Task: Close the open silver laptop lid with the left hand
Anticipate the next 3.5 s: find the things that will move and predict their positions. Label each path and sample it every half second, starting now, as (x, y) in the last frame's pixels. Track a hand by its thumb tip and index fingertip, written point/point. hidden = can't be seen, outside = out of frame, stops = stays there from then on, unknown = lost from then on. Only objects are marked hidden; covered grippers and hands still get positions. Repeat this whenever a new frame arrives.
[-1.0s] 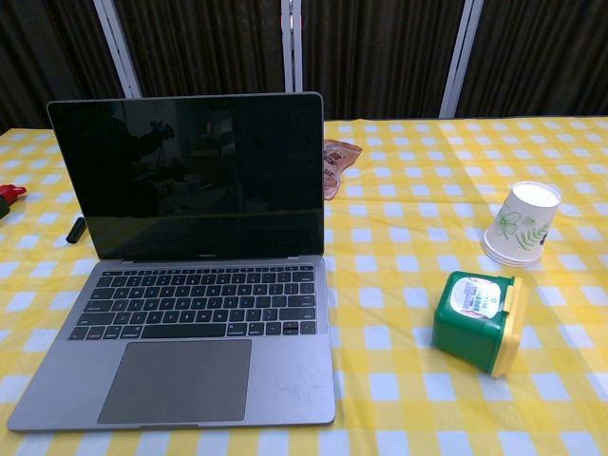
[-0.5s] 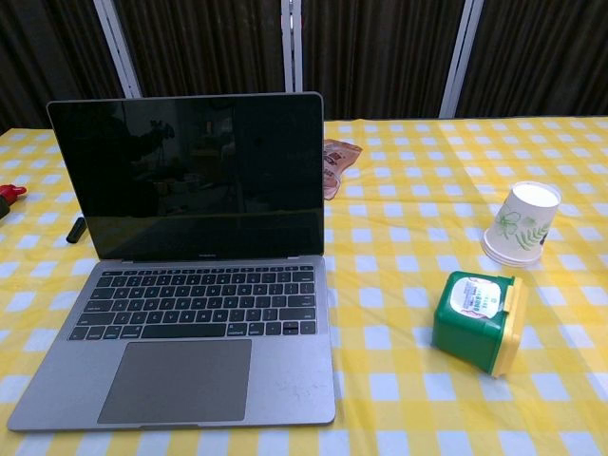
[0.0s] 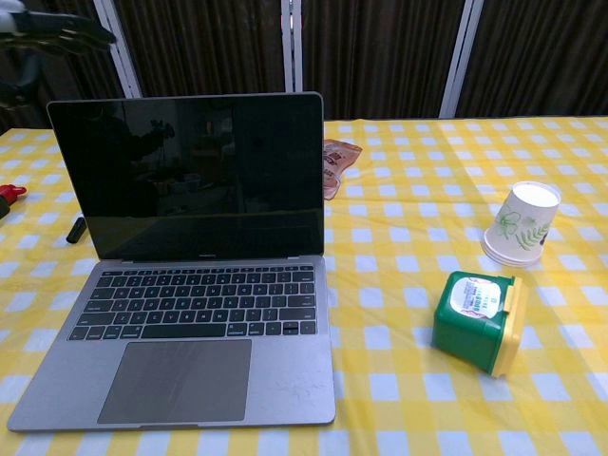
silver laptop: (186, 263) (186, 263) (182, 268) (176, 293) (174, 345) (178, 347) stops
left robot hand: (34, 54)/(116, 40) (123, 59)/(182, 86) (108, 66)/(162, 122) (90, 120)/(147, 181) (107, 233)/(156, 291) (132, 301)/(177, 357) (142, 331)/(183, 379) (61, 213)/(116, 134)

